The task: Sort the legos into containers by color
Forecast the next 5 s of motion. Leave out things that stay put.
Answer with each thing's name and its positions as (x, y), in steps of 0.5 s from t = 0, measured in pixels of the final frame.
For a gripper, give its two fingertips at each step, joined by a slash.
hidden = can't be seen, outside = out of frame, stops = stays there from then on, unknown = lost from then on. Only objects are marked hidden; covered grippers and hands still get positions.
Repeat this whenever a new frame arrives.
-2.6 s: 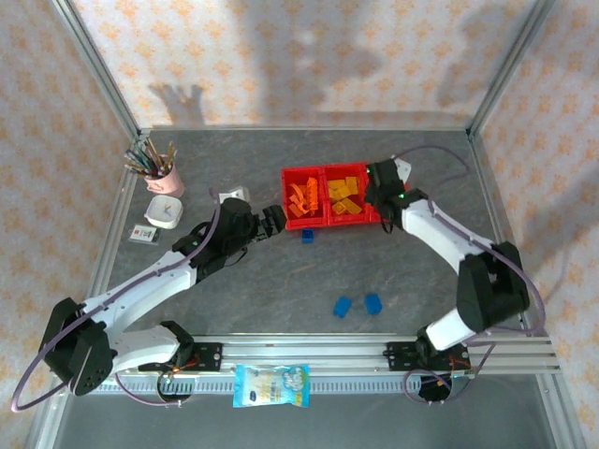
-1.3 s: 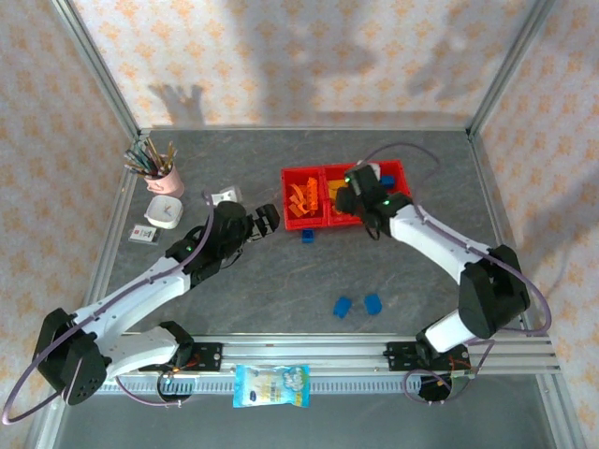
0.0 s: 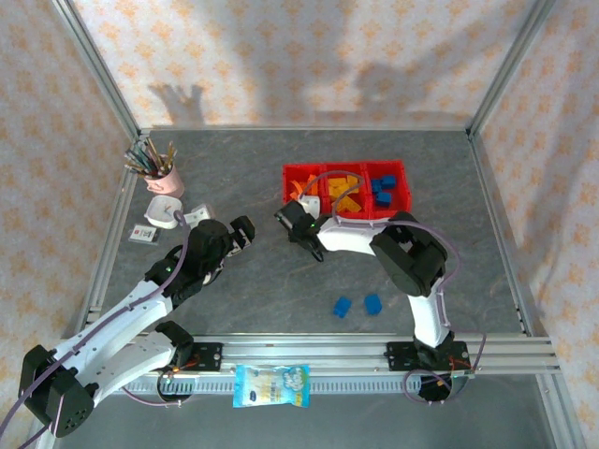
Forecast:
robot's left gripper: (216, 237)/(244, 222) (215, 237)/(244, 222) (227, 232)/(255, 218) (260, 219)/(288, 208) (264, 215)/(293, 205) (261, 212)/(290, 202) (264, 233)/(293, 225) (271, 241)/(300, 233) stops
robot's right gripper: (298, 228)/(314, 229) (305, 231)/(313, 231) (335, 217)/(343, 218) (390, 187)/(397, 190) (387, 172)/(399, 177) (380, 173)/(401, 181) (372, 226)/(397, 233) (354, 271)/(381, 277) (356, 290)/(379, 296) (364, 297)/(380, 302) (367, 290)/(377, 293)

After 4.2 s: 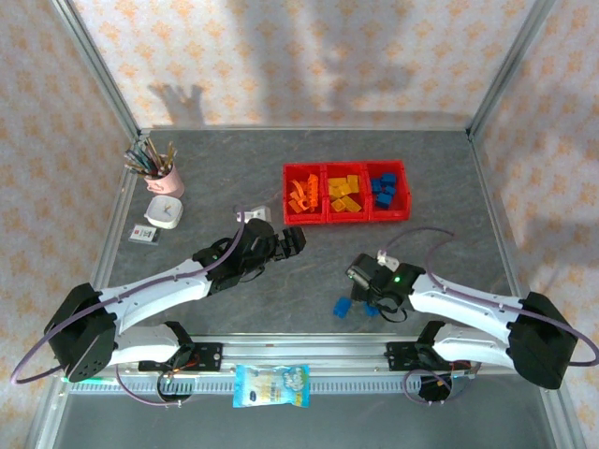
blue lego brick: (372, 305) (370, 306) (374, 269) (382, 205) (384, 183) hidden (384, 186) (384, 186) (384, 186) hidden hidden
robot's left gripper: (271, 242)/(300, 234) (271, 244)/(300, 236) (274, 236)/(303, 229) (274, 216)/(304, 208) (268, 212)/(297, 202) (265, 208)/(294, 199) (249, 227)/(278, 219) (242, 242)/(271, 234) (242, 247)/(271, 238) (242, 247)/(271, 239) (247, 231)/(277, 223)
robot's right gripper: (360, 292)/(381, 298) (367, 298)/(378, 301) (369, 265)/(378, 269) (395, 192)/(402, 197) (386, 171)/(401, 177) (373, 175)/(395, 183) (344, 233)/(371, 237) (336, 291)/(365, 295) (332, 301)/(352, 305) (334, 297)/(344, 298) (362, 215)/(372, 218)

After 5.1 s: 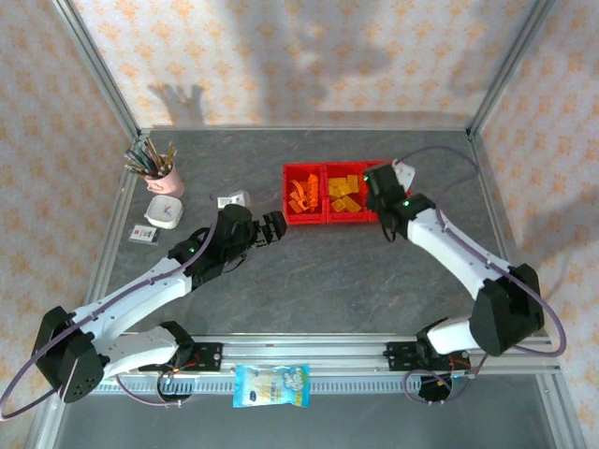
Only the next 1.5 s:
robot's left gripper: (250, 226)/(279, 218) (252, 217)/(282, 208) (203, 198)/(235, 183) (153, 229)/(185, 214)
robot's right gripper: (378, 195)/(388, 199) (377, 175)/(394, 179) (410, 162)/(442, 178) (427, 215)/(457, 231)

